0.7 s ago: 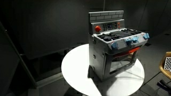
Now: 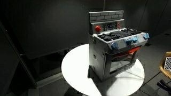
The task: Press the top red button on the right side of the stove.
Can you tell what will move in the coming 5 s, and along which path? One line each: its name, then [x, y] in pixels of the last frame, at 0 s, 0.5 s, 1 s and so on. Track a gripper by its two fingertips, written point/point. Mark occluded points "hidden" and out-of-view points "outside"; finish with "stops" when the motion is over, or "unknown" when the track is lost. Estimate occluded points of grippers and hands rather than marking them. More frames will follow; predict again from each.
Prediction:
black robot gripper: outside outside outside [158, 8]/[167, 8] [149, 9]/[160, 7] [145, 10]/[157, 8] [138, 9]/[151, 7] [135, 15]/[148, 13] [131, 19]/[144, 17] [128, 21]/[139, 20] [126, 22]/[138, 21]

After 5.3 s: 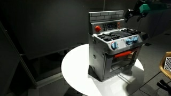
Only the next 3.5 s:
black robot gripper: [126, 22]/[138, 22] [124, 23]/[136, 23] [122, 23]/[133, 23] [120, 24]/[132, 23] [119, 25]/[130, 24] [123, 23]/[134, 22] [127, 22]/[138, 21] [130, 21]/[141, 20]

